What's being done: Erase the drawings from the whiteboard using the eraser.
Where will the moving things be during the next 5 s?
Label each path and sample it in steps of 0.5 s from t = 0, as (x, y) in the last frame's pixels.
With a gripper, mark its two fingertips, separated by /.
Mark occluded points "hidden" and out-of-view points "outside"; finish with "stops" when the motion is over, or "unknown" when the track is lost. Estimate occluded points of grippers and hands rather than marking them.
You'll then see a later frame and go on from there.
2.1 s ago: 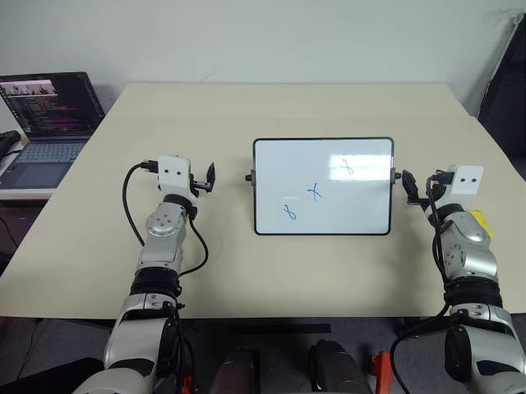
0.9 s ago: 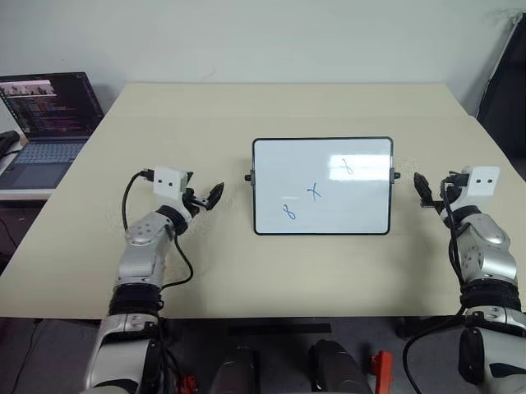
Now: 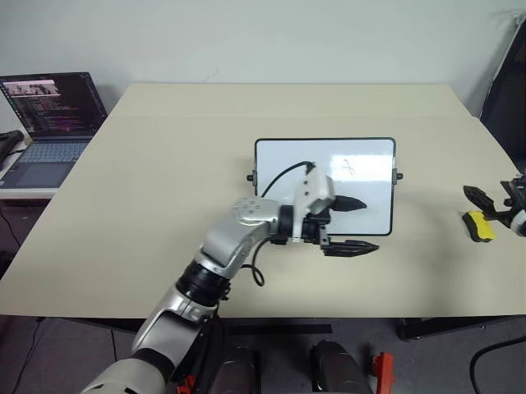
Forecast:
yellow and black eraser: (478, 226) (478, 226) (479, 224) (478, 203) (443, 163) (313, 172) (296, 193) (293, 206) (290, 220) (301, 218) (349, 187)
left gripper: (380, 247)/(367, 206) (392, 264)/(380, 222) (393, 264)/(380, 222) (375, 252)/(360, 211) (322, 227)/(307, 190) (260, 233)/(244, 200) (256, 245)/(238, 215) (256, 241)/(239, 210) (257, 236)/(240, 204) (257, 234)/(240, 201) (253, 231)/(237, 199)
right gripper: (464, 185)/(501, 181) (461, 214)/(494, 213) (468, 218)/(490, 217) (470, 200)/(484, 196) (429, 162)/(445, 153) (296, 176)/(311, 162) (281, 198)/(291, 184) (280, 211)/(288, 197) (279, 225)/(286, 211) (287, 224)/(297, 210) (328, 192)/(346, 176)

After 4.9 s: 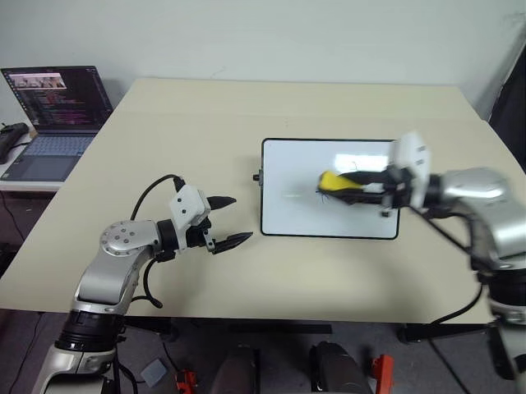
yellow and black eraser: (340, 185) (386, 192) (413, 195) (419, 189) (419, 188) (420, 187) (378, 178) (318, 168) (324, 175) (324, 183) (310, 213)
left gripper: (253, 233)/(237, 200) (252, 225)/(236, 192) (252, 217)/(236, 184) (253, 213)/(238, 179) (255, 210)/(239, 175) (256, 207)/(240, 171) (261, 209)/(245, 173) (265, 215)/(250, 179) stops
right gripper: (319, 191)/(336, 175) (365, 196)/(384, 181) (391, 198)/(411, 184) (395, 193)/(416, 179) (395, 192)/(416, 178) (395, 190)/(417, 176) (356, 182)/(375, 168) (301, 172)/(316, 158) (310, 178)/(322, 165) (311, 186)/(322, 173) (297, 217)/(306, 204)

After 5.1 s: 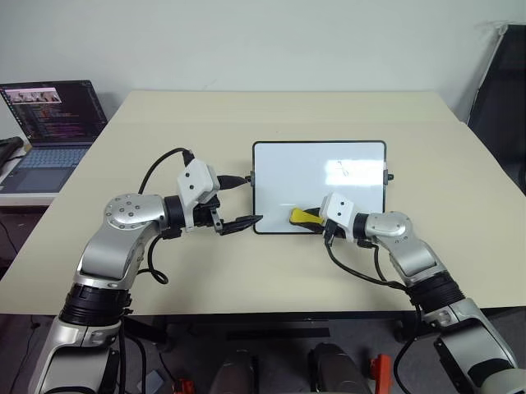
yellow and black eraser: (307, 219) (363, 200) (425, 186) (422, 192) (418, 195) (384, 169) (362, 152) (358, 162) (349, 192) (410, 161) (469, 206)
left gripper: (263, 216)/(248, 181) (259, 214)/(244, 178) (256, 210)/(241, 176) (256, 210)/(241, 175) (256, 209)/(242, 173) (257, 209)/(242, 173) (257, 211)/(242, 175) (256, 212)/(241, 176) (257, 211)/(241, 176) (278, 213)/(264, 175) (343, 232)/(336, 188)
right gripper: (294, 223)/(303, 210) (342, 206)/(358, 190) (401, 190)/(422, 176) (398, 197)/(417, 182) (394, 200)/(414, 185) (365, 173)/(382, 159) (348, 156)/(362, 142) (346, 165)/(358, 152) (337, 196)/(348, 183) (397, 166)/(413, 153) (463, 206)/(479, 201)

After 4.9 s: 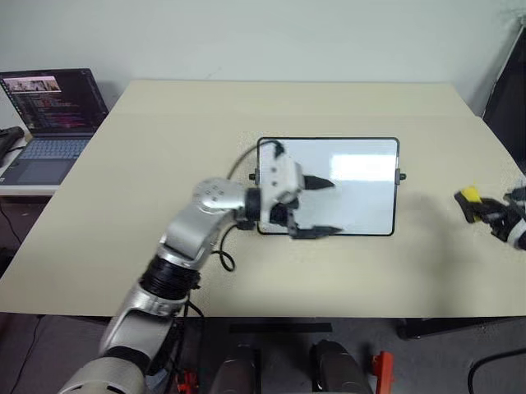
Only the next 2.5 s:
yellow and black eraser: (470, 204) (466, 217) (463, 225) (467, 227) (470, 228) (472, 229)
left gripper: (343, 230)/(335, 185) (345, 243)/(338, 200) (334, 242)/(324, 203) (297, 218)/(277, 193) (259, 193)/(229, 182) (243, 188)/(210, 182)
right gripper: (465, 204)/(479, 199) (455, 212)/(477, 208) (443, 212)/(477, 208) (423, 203)/(457, 203) (403, 195)/(436, 197) (395, 190)/(427, 195)

